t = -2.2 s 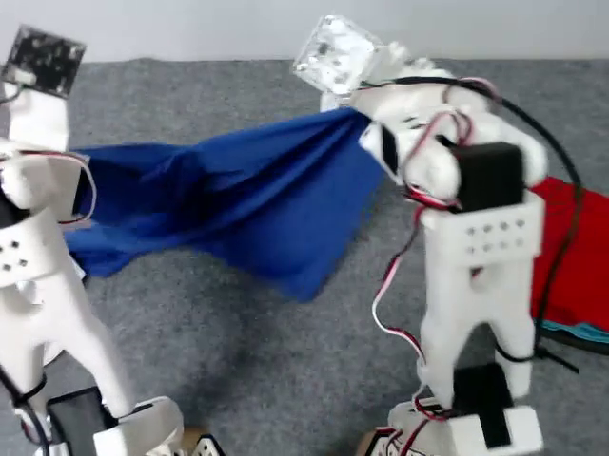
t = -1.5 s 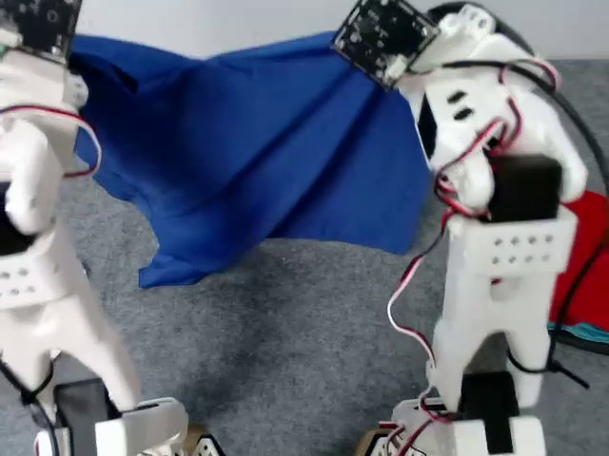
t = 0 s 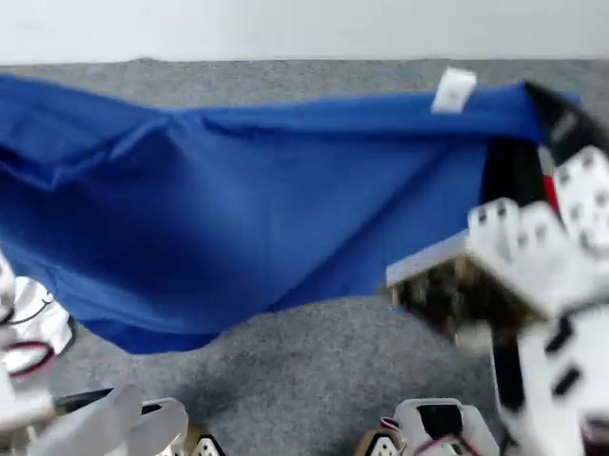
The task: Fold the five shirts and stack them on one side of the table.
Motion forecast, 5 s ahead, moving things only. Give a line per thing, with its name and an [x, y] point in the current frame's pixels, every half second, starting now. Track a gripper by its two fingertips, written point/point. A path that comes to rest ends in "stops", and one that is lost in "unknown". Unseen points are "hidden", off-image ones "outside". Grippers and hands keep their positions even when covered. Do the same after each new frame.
blue t-shirt: [243, 204] [247, 209] [251, 213] [254, 216] [250, 210] [249, 236] [249, 253] [251, 261] stops
left gripper: outside outside outside [142, 57]/[148, 60] [141, 66]/[147, 69] [131, 150]/[137, 153] [131, 233]/[137, 236] [135, 306]/[141, 309] [122, 314]/[129, 318] [107, 297]/[122, 302] [99, 265]/[123, 272]
right gripper: [519, 109]/[526, 87] [477, 114]/[484, 97] [435, 118]/[441, 107] [398, 118]/[404, 112] [379, 100]/[385, 95] [374, 154]/[380, 149] [383, 209]/[388, 206] [385, 237]/[391, 235] [385, 243]/[392, 240] [387, 244]/[400, 238] [390, 240]/[412, 230]

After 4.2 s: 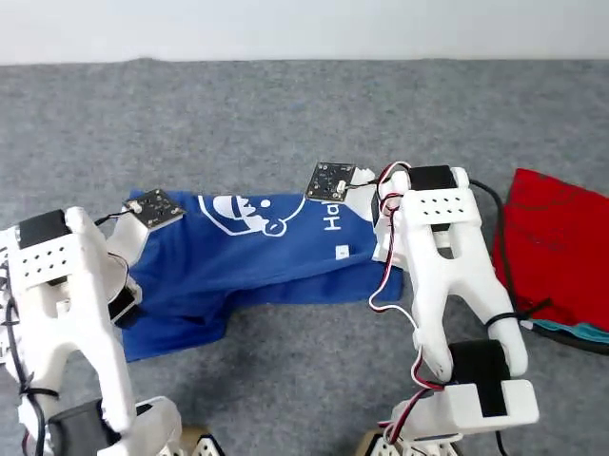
left gripper: [116, 317]/[124, 321] [101, 284]/[120, 290] [107, 255]/[130, 261] [127, 229]/[149, 233] [108, 213]/[126, 217] [40, 232]/[56, 231] outside outside outside outside outside
right gripper: [385, 245]/[392, 242] [387, 243]/[406, 235] [392, 235]/[414, 225] [398, 223]/[418, 213] [401, 225]/[420, 215] [360, 241]/[379, 230] [242, 311]/[254, 296] [162, 353]/[167, 328] [160, 359]/[162, 351] [160, 344]/[162, 338] [165, 307]/[167, 302]

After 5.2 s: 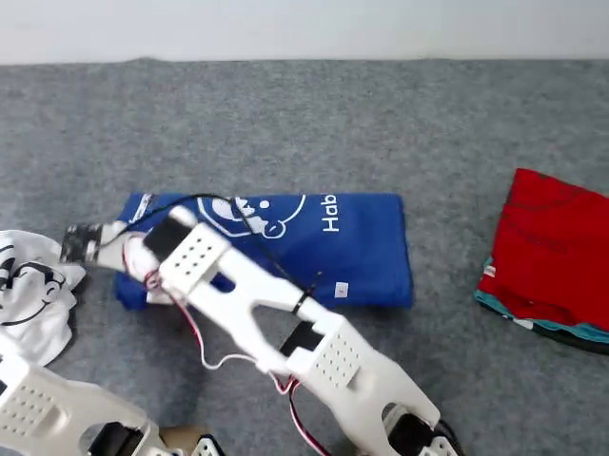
blue t-shirt: [263, 251] [267, 247] [267, 247] [268, 247] [268, 247] [268, 247] [268, 247] [270, 247] [278, 246] [286, 246] [295, 245]
right gripper: [167, 293]/[168, 287] [186, 247]/[188, 241] [195, 239]/[206, 224] [201, 254]/[211, 240] [245, 269]/[255, 259] [297, 242]/[310, 235] [345, 222]/[362, 218] [372, 230]/[397, 226] [387, 231]/[405, 229] [402, 232]/[412, 231] [402, 227]/[408, 226]

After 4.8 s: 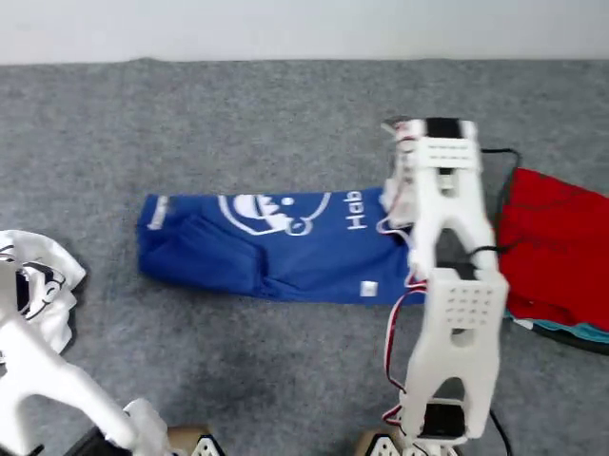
blue t-shirt: [290, 245] [302, 245] [291, 244] [260, 243] [252, 242] [249, 241] stops
right gripper: [411, 233]/[417, 232] [389, 219]/[395, 218] [330, 217]/[336, 214] [245, 224]/[249, 220] [212, 218]/[217, 212] [208, 219]/[219, 206] [247, 217]/[263, 202] [267, 218]/[280, 208] [259, 226]/[264, 222] [214, 255]/[217, 250] [195, 262]/[201, 253]

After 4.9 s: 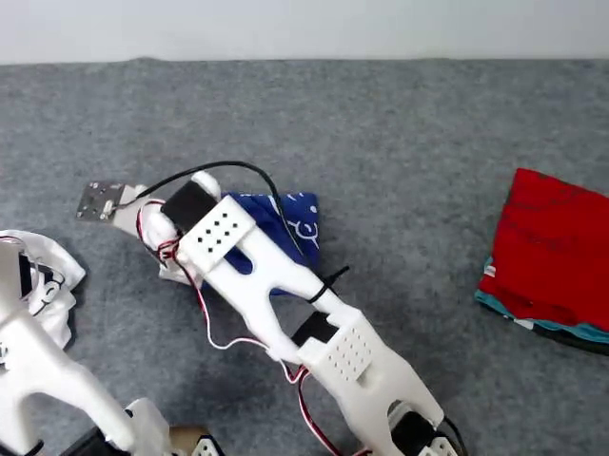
right gripper: [183, 274]/[187, 266] [244, 215]/[259, 201] [242, 215]/[257, 203] [229, 222]/[243, 210] [217, 230]/[228, 217] [216, 236]/[224, 227] [215, 242]/[221, 236] [206, 249]/[211, 244] [196, 265]/[200, 259] [198, 304]/[203, 298] [237, 294]/[245, 287]

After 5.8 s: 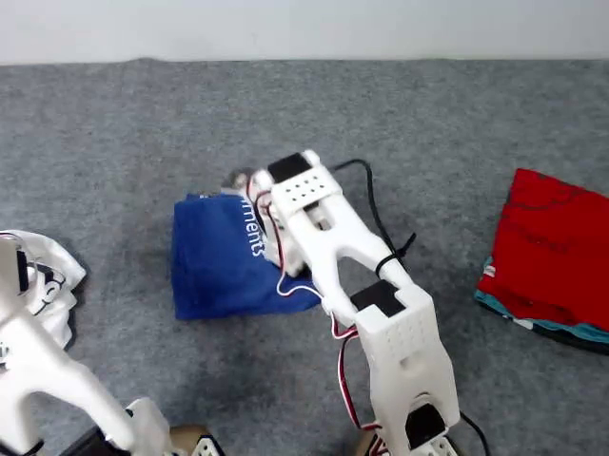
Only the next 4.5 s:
blue t-shirt: [246, 255] [246, 255] [248, 253] [249, 253] [249, 253] [249, 253] [249, 253] [249, 253] [253, 257] [259, 262]
right gripper: [300, 277]/[312, 269] [227, 241]/[237, 230] [205, 222]/[211, 214] [209, 213]/[218, 204] [232, 237]/[245, 226] [253, 261]/[266, 251] [262, 269]/[273, 261] [270, 277]/[280, 271] [278, 284]/[287, 280] [284, 290]/[292, 285]

